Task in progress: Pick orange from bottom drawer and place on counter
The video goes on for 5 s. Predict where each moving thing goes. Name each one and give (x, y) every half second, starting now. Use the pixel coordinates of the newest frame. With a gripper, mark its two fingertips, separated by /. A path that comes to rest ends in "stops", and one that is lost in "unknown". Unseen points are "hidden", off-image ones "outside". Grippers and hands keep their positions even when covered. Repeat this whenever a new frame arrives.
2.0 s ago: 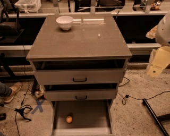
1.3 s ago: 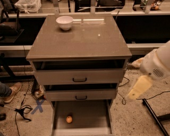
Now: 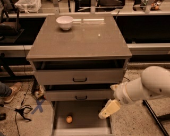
robot gripper: (100, 117)/(111, 87) (91, 124)/(102, 95) (89, 124)/(99, 97) (90, 125)/(99, 98) (89, 126)/(97, 102) (86, 127)/(93, 106) (84, 127)/(92, 107) (83, 128)/(90, 108) (78, 131)/(84, 110) (72, 132)/(77, 111) (69, 131)/(73, 111)

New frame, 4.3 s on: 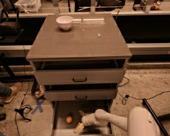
orange: (69, 120) (69, 120) (69, 120) (69, 120) (69, 119) (71, 118) (76, 117) (82, 116) (89, 116) (93, 114) (96, 112)
robot gripper: (75, 132)/(79, 111) (69, 132)/(74, 111) (67, 131)/(71, 110) (66, 130)/(71, 111) (67, 126)/(69, 115) (69, 122)/(70, 114) (74, 121)/(75, 113) (80, 120)/(80, 112) (87, 121)/(86, 112) (91, 119)/(91, 110) (93, 117)/(93, 108)

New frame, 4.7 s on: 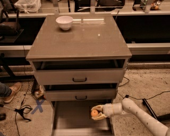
orange: (95, 113) (96, 111) (99, 109) (102, 108) (105, 106) (111, 100) (118, 94) (126, 84) (129, 75) (128, 67) (125, 52)
robot gripper: (92, 118)/(92, 109) (94, 116)/(93, 107) (96, 115)/(96, 105) (98, 113)/(99, 103) (101, 112)/(102, 100) (107, 106)/(108, 94) (113, 99)/(115, 88) (120, 90)/(122, 78) (123, 81)/(125, 69) (122, 72)/(124, 61) (119, 57)/(121, 47)

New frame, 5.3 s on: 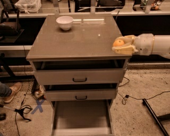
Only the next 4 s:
orange: (119, 45) (106, 38) (100, 34) (97, 33) (95, 32) (92, 33) (88, 33) stops
robot gripper: (113, 49)/(116, 40) (100, 42)/(103, 33) (94, 38)/(97, 31) (92, 36)/(95, 30) (89, 35)/(93, 29) (86, 35)/(90, 29) (83, 35)/(87, 30) (83, 34)/(87, 30) (84, 34)/(88, 29)

